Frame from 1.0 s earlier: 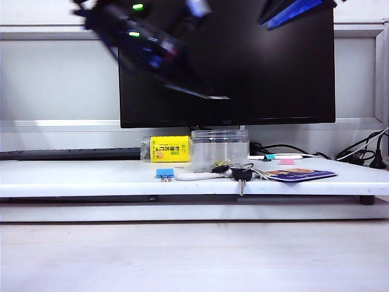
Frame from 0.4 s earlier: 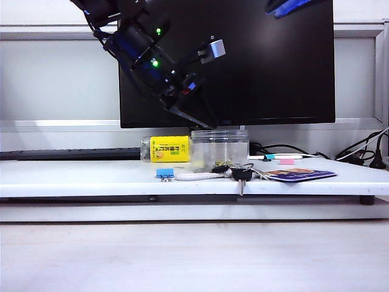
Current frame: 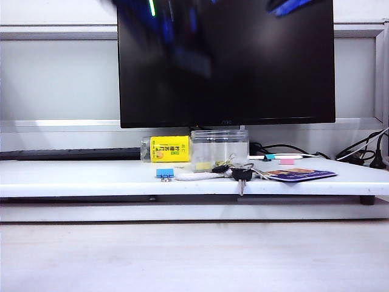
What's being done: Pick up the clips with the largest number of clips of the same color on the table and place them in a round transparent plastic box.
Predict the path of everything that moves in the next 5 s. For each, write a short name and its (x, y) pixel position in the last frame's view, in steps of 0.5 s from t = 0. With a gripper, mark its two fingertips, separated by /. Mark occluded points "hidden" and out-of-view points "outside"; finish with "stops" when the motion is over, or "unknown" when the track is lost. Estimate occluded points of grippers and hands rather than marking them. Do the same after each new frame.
robot's left gripper: (217, 77)/(227, 75) outside outside outside outside outside (12, 39)/(29, 25) (14, 94)/(27, 89) (18, 118)/(19, 118) (3, 174)/(3, 174) (0, 181)/(1, 181)
robot's right gripper: (268, 5)/(276, 10) outside outside outside outside outside outside outside outside stops

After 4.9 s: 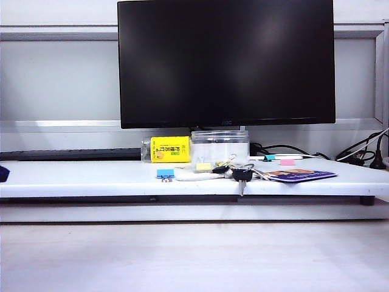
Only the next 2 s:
robot's left gripper: (0, 181)/(1, 181) outside outside outside outside

